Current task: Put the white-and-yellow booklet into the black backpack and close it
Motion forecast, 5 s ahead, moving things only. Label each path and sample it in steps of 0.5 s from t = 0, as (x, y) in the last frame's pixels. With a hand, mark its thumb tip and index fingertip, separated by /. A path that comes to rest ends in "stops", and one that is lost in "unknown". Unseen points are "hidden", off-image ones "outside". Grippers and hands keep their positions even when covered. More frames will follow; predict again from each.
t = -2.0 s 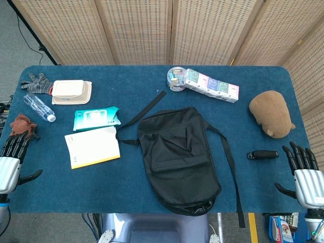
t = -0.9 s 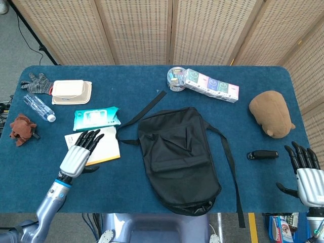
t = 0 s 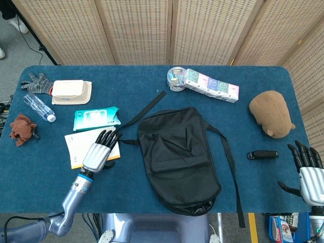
white-and-yellow booklet: (93, 147) (92, 146) (87, 139) (81, 129) (78, 125) (78, 124) (77, 123) (74, 125) (73, 113) (74, 111) (73, 115)
teal wet wipes pack: (96, 118) (96, 118) (93, 112) (90, 104) stops
cream clamshell food box: (71, 92) (71, 92) (71, 92) (73, 87) (73, 84) stops
left robot hand: (114, 162)/(121, 134) (115, 158)/(121, 134) (108, 152)/(113, 128) (99, 144)/(103, 119) (91, 140)/(94, 115) (88, 138)/(92, 112) (87, 135)/(91, 119) (84, 129)/(86, 123) (82, 118)/(84, 112) (82, 120)/(86, 114) (81, 124)/(85, 119)
right robot hand: (278, 182)/(288, 144) (279, 182)/(289, 145) (279, 183)/(289, 145) (278, 183)/(288, 145) (277, 183)/(287, 146) (277, 184)/(286, 146) (276, 185)/(285, 147) (274, 185)/(282, 147) (268, 190)/(270, 150) (251, 200)/(244, 161) (227, 208)/(212, 174)

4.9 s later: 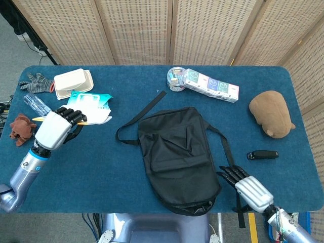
white-and-yellow booklet: (73, 115) (71, 116) (69, 117) (66, 120) (71, 129) (91, 148) (108, 162) (131, 183) (143, 183) (159, 185) (166, 187)
black backpack: (179, 159) (179, 159) (179, 159) (177, 160) (175, 160) (169, 161) (162, 160) stops
left robot hand: (82, 125)/(86, 118) (79, 124)/(83, 119) (76, 125)/(79, 120) (72, 128)/(76, 122) (75, 139)/(79, 133) (89, 162)/(95, 155) (100, 178)/(109, 172) (120, 195)/(129, 192) (135, 195)/(143, 194) (153, 195)/(161, 196) (164, 197)/(172, 199)
right robot hand: (232, 209)/(217, 173) (207, 204)/(191, 176) (188, 197)/(174, 177) (178, 185)/(168, 170) (170, 172)/(163, 155) (160, 155)/(155, 136) (153, 142)/(150, 124) (159, 140)/(157, 122) (161, 142)/(159, 124) (164, 147)/(161, 128) (165, 151)/(160, 132)

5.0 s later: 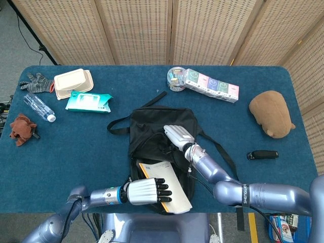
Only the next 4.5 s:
white-and-yellow booklet: (166, 187) (167, 183) (164, 175) (161, 169) (160, 167) (161, 167) (161, 167) (159, 167) hidden hidden
left robot hand: (164, 197)/(172, 199) (166, 193)/(173, 195) (164, 185)/(172, 187) (161, 178)/(168, 178) (155, 181)/(166, 180) (134, 183)/(146, 178) (109, 161)/(120, 148) (84, 140)/(91, 114) (68, 138)/(66, 106) (53, 142)/(43, 106)
right robot hand: (165, 151)/(160, 132) (167, 153)/(161, 135) (168, 153)/(162, 135) (169, 153)/(163, 135) (170, 153)/(165, 134) (175, 153)/(169, 135) (177, 159)/(171, 141) (171, 175)/(162, 155) (191, 179)/(175, 153) (228, 188)/(209, 153)

